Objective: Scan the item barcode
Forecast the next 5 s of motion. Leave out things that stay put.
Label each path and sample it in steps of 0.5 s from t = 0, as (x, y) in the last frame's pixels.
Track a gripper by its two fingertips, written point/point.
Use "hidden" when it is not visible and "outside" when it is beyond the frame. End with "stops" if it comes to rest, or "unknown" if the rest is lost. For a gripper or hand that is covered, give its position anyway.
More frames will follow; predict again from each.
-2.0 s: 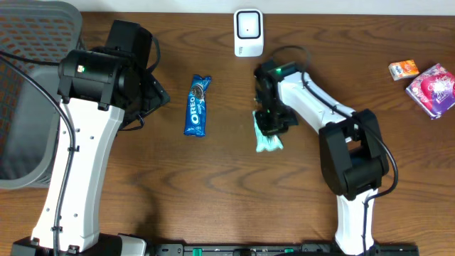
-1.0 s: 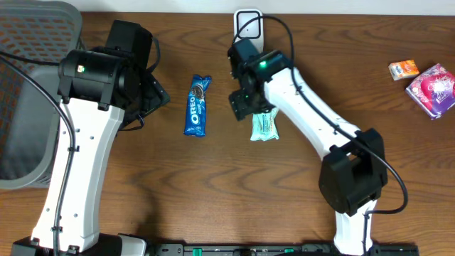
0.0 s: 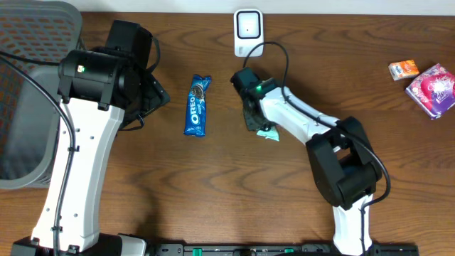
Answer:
mint green wipes packet: (269, 122) (252, 110) (254, 117) (270, 104) (271, 105) (269, 107) (269, 107) (270, 108) (271, 111) (272, 112) (264, 113)
right gripper: (259, 127)/(270, 121) (244, 110)/(247, 112) (245, 117)/(247, 120) (263, 103)/(266, 106) (259, 107)/(272, 104) (261, 98)/(284, 96) (271, 85)/(294, 87) (273, 93)/(292, 95) (271, 107)/(289, 108) (274, 94)/(292, 95) (268, 103)/(279, 106)

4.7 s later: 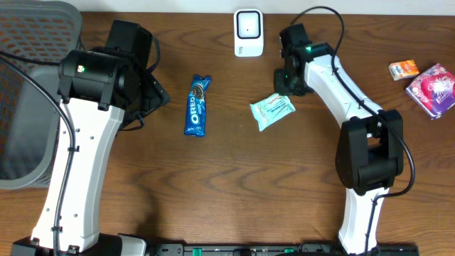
mint green wipes packet: (272, 112) (259, 114) (257, 114) (257, 114) (257, 118) (257, 121) (257, 121) (255, 119) (247, 78) (248, 45) (284, 38)
right gripper: (279, 91)/(296, 92) (260, 112)/(268, 116) (242, 85)/(253, 90) (255, 90)/(267, 92) (258, 104)/(267, 108) (260, 113)/(266, 117) (260, 114)/(264, 119) (257, 114)/(259, 119) (249, 75)/(252, 79) (251, 43)/(253, 46) (288, 37)/(290, 39)

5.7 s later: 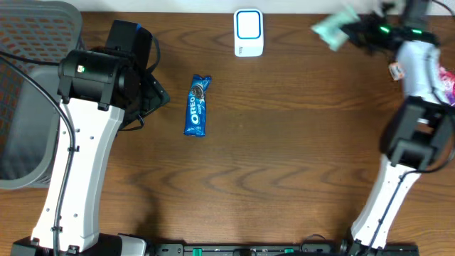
mint green wipes packet: (336, 28) (380, 66) (382, 73) stops
blue Oreo pack: (197, 105) (197, 105) (197, 105) (197, 105) (197, 105) (197, 105) (197, 105) (198, 107) (215, 110) (215, 107) (223, 83)
right gripper: (341, 27)/(343, 30) (386, 64)/(390, 69) (388, 66)/(402, 77) (344, 48)/(362, 63) (260, 70)/(276, 80) (193, 89)/(207, 96) (191, 99)/(206, 105) (194, 105)/(203, 108) (212, 95)/(214, 98) (212, 92)/(215, 95) (221, 68)/(224, 71)

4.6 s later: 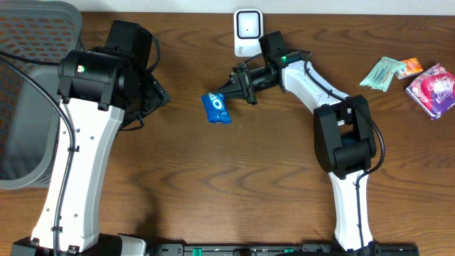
mint green wipes packet: (382, 73) (382, 73) (382, 73) (382, 73) (382, 73) (382, 73) (382, 73) (378, 71) (372, 65) stops
blue Oreo pack: (215, 107) (224, 79) (232, 51) (242, 27) (260, 28) (288, 33) (380, 65) (400, 83) (402, 90) stops
right gripper: (212, 92)/(215, 95) (223, 64)/(225, 67) (233, 36)/(236, 40) (245, 12)/(248, 16) (265, 11)/(267, 15) (293, 15)/(296, 19) (382, 47)/(385, 51) (405, 56)/(421, 69) (400, 60)/(423, 77) (387, 58)/(413, 80) (331, 99)/(353, 109)

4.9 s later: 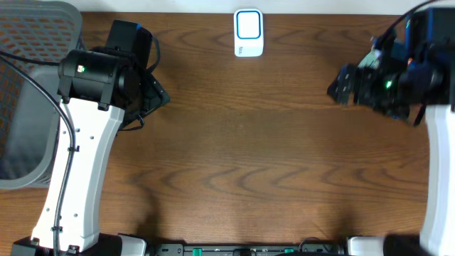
right gripper: (331, 91)/(355, 100) (330, 152)/(340, 171) (323, 153)/(343, 160) (315, 154)/(346, 150) (308, 155)/(350, 140) (322, 147)/(364, 141) (332, 143)/(374, 142) stops

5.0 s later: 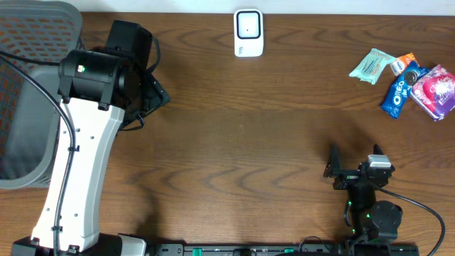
left gripper: (161, 100)/(131, 119) (161, 100)/(131, 119) (161, 100)/(131, 120) (155, 125)/(117, 138) (153, 144)/(111, 151) (155, 145)/(113, 150) (157, 141)/(114, 142) (160, 141)/(119, 137) (165, 145)/(125, 140) (161, 145)/(121, 141) (158, 145)/(117, 143)

